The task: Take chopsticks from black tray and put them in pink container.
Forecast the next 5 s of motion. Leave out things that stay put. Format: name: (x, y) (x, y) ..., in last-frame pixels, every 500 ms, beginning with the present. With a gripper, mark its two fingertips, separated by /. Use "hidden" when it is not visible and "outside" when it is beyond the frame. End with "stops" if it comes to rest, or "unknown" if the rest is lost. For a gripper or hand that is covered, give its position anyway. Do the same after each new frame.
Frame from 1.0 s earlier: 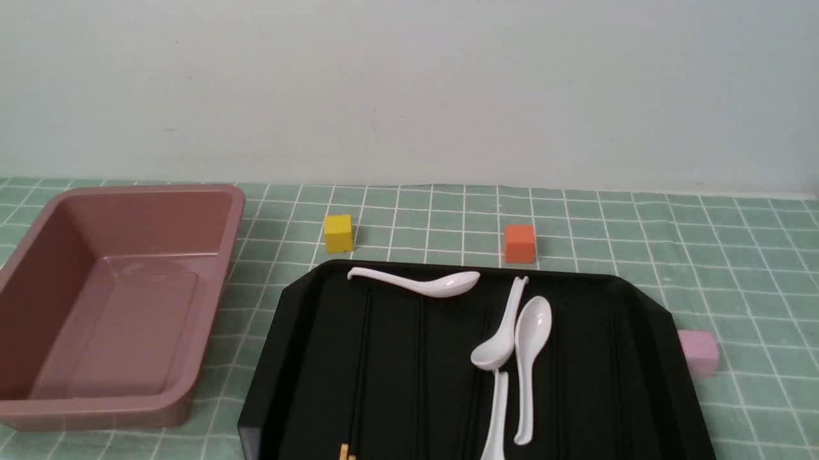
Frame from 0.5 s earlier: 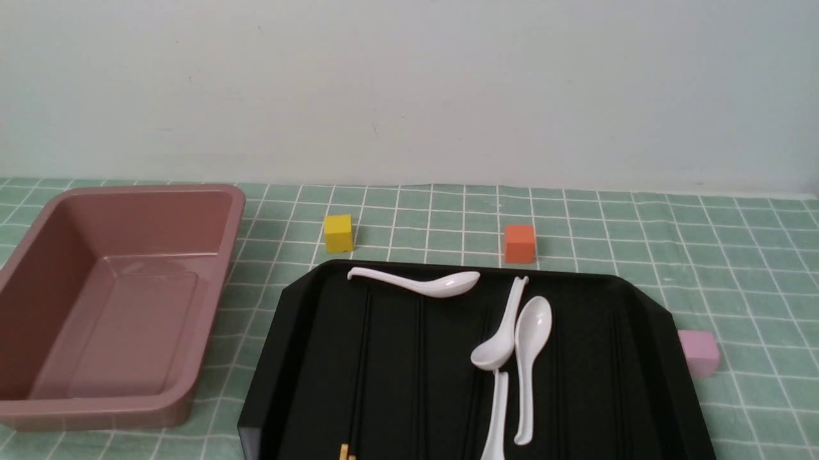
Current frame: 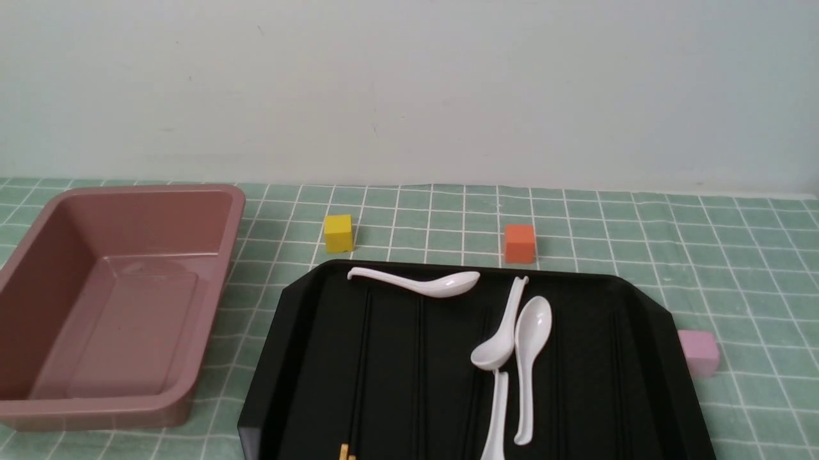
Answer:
black chopsticks with gold bands: (358, 373) (358, 373) (358, 373) (358, 373) (358, 373) (358, 373) (358, 373) (358, 373) (332, 365) (213, 326) (93, 286)
robot's left gripper: outside outside outside (30, 432)/(27, 425) outside (250, 418)/(251, 418) (339, 402)/(366, 398) (341, 413)/(373, 411) (346, 412)/(359, 411) (183, 268)/(199, 264) (84, 306)/(98, 304)

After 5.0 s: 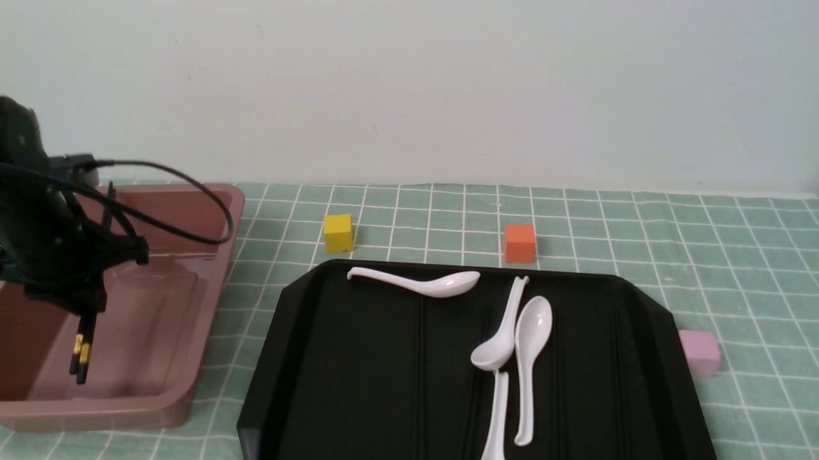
black chopsticks with gold bands: (93, 286) (89, 312) (88, 325) stops
robot's left gripper: (84, 306)/(98, 304) (66, 326)/(91, 324) (33, 291)/(38, 290) (78, 369)/(78, 369) (57, 445)/(57, 445) (23, 452)/(23, 452) outside outside outside stops

